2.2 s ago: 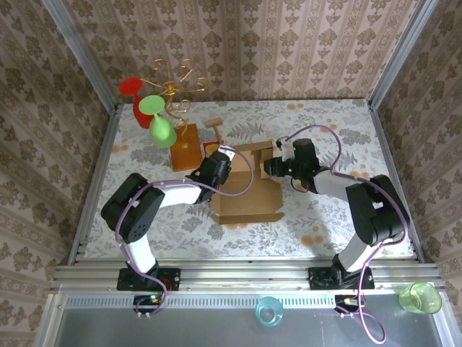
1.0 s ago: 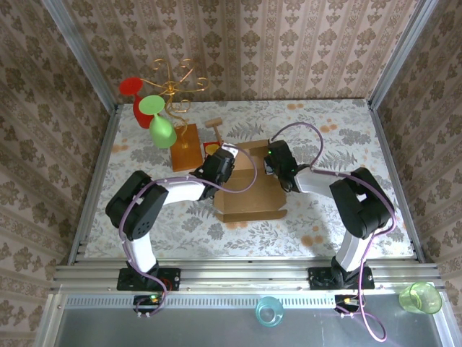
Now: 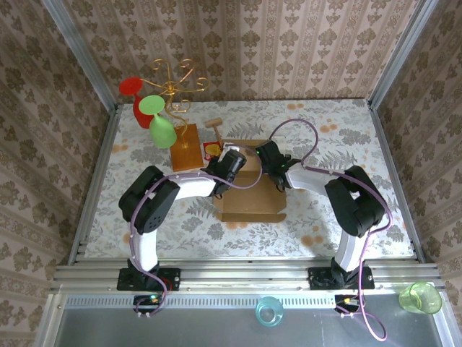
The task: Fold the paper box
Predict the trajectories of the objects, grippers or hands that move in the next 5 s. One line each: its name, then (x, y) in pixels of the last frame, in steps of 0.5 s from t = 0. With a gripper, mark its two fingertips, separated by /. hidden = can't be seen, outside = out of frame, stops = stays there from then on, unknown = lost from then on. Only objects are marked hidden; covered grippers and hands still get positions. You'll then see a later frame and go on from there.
robot's left gripper: (218, 160)/(224, 162) (220, 160)/(220, 160) (209, 164)/(224, 168) (200, 151)/(216, 152) (213, 158)/(227, 161) (220, 158)/(220, 158) (219, 157)/(219, 157) (220, 159)/(220, 159) (212, 156)/(225, 158) (209, 149)/(225, 153) (215, 148)/(224, 150)

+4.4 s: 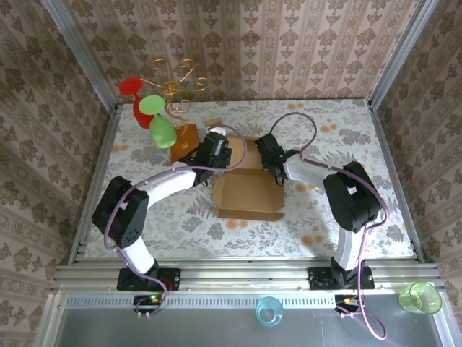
brown cardboard box: (248, 179) (247, 178) (246, 176) (246, 176) (257, 166) (261, 166) (261, 168) (256, 162) (262, 159) (249, 167) (238, 176)
robot's left gripper: (209, 148)/(225, 151) (214, 150)/(226, 153) (222, 146)/(222, 146) (214, 146)/(230, 150) (210, 170)/(223, 167) (221, 196)/(235, 187) (232, 196)/(236, 192) (226, 181)/(226, 181) (225, 154)/(225, 155) (230, 141)/(230, 141) (234, 148)/(234, 148)
robot's right gripper: (277, 157)/(278, 157) (276, 157)/(277, 157) (274, 156)/(275, 156) (275, 156)/(276, 156) (290, 159)/(291, 159) (295, 163)/(295, 163) (295, 166)/(296, 166) (289, 167)/(303, 176) (294, 156)/(308, 164) (286, 154)/(297, 151) (267, 161)/(278, 151)

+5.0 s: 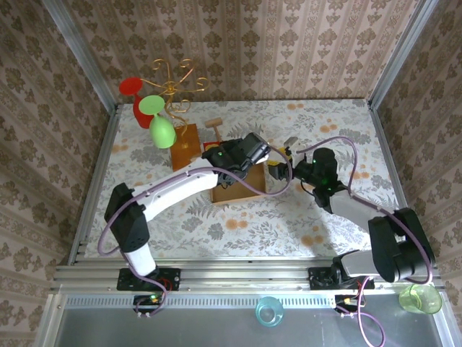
brown cardboard box: (238, 176) (238, 177) (239, 178) (242, 181) (243, 182) (243, 183) (243, 183) (244, 178) (245, 174) (248, 174) (252, 177)
robot's left gripper: (234, 148)/(234, 148) (235, 156)/(235, 156) (236, 155)/(237, 157) (178, 144)/(202, 156) (189, 159)/(210, 171) (196, 150)/(216, 162) (205, 156)/(215, 162) (215, 157)/(215, 157) (218, 154)/(218, 154) (221, 161)/(221, 161) (225, 170)/(225, 170)
robot's right gripper: (267, 161)/(277, 151) (258, 161)/(266, 151) (262, 154)/(262, 154) (272, 157)/(272, 157) (274, 164)/(274, 164) (274, 166)/(274, 166) (273, 166)/(273, 166) (273, 163)/(273, 163) (273, 154)/(273, 154) (273, 156)/(273, 156) (275, 161)/(275, 161)

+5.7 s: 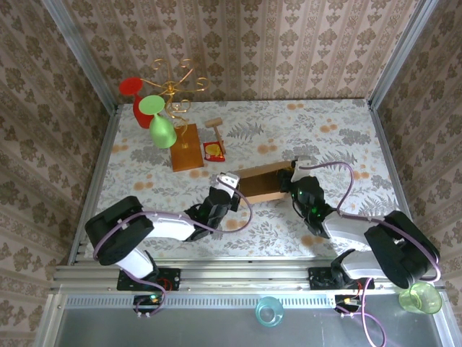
brown cardboard box: (263, 183) (264, 185) (265, 185) (264, 184) (263, 184) (264, 182) (266, 179) (269, 179) (271, 181) (273, 183) (272, 185)
robot's left gripper: (235, 182)/(235, 182) (234, 184)/(234, 184) (234, 182)/(234, 182) (235, 182)/(235, 182) (236, 183)/(236, 183) (235, 183)/(238, 185) (225, 184)/(240, 189) (214, 180)/(228, 181) (229, 182)/(243, 182) (237, 185)/(248, 185) (242, 186)/(248, 186)
robot's right gripper: (281, 165)/(285, 165) (282, 174)/(291, 174) (280, 181)/(292, 181) (278, 186)/(290, 188) (278, 182)/(282, 190) (277, 183)/(277, 183) (278, 184)/(278, 184) (284, 191)/(284, 191) (287, 197)/(287, 197) (289, 202)/(289, 202) (289, 203)/(289, 204)

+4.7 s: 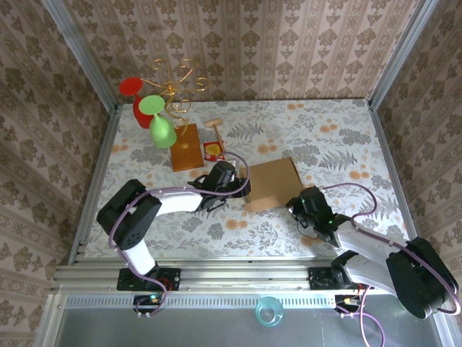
brown cardboard box: (273, 184) (272, 186) (269, 186) (266, 184) (266, 184) (267, 184) (268, 184) (267, 180) (266, 175) stops
robot's left gripper: (239, 185)/(248, 185) (244, 186)/(247, 185) (241, 185)/(241, 185) (239, 184)/(239, 184) (238, 185)/(239, 185) (239, 184)/(240, 184) (236, 182)/(239, 181) (217, 173)/(226, 169) (213, 186)/(220, 173) (225, 173)/(239, 182) (240, 177)/(244, 200)
robot's right gripper: (289, 204)/(289, 204) (289, 199)/(294, 205) (301, 173)/(315, 185) (290, 170)/(301, 181) (288, 168)/(297, 179) (282, 170)/(290, 181) (280, 179)/(285, 186) (281, 171)/(283, 180) (282, 169)/(283, 178) (281, 167)/(282, 177) (284, 169)/(286, 179)

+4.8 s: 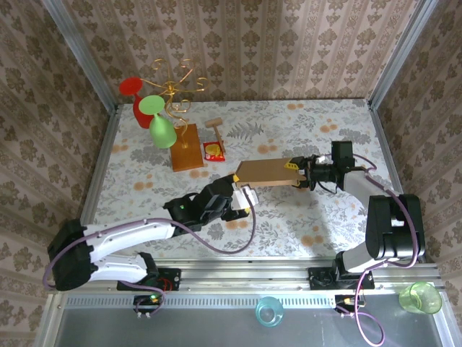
brown cardboard box: (267, 173) (269, 175) (269, 175) (262, 181) (254, 187) (247, 192) (245, 191) stops
robot's left gripper: (237, 180)/(246, 203) (241, 171)/(244, 194) (247, 175)/(249, 188) (245, 179)/(247, 188) (233, 186)/(234, 196) (224, 192)/(226, 203) (222, 190)/(224, 201) (222, 189)/(224, 200) stops
robot's right gripper: (284, 167)/(285, 177) (284, 169)/(286, 179) (284, 169)/(286, 179) (285, 165)/(287, 182) (312, 158)/(316, 163) (290, 177)/(298, 176) (277, 178)/(287, 174) (272, 172)/(280, 167) (272, 175)/(278, 171) stops

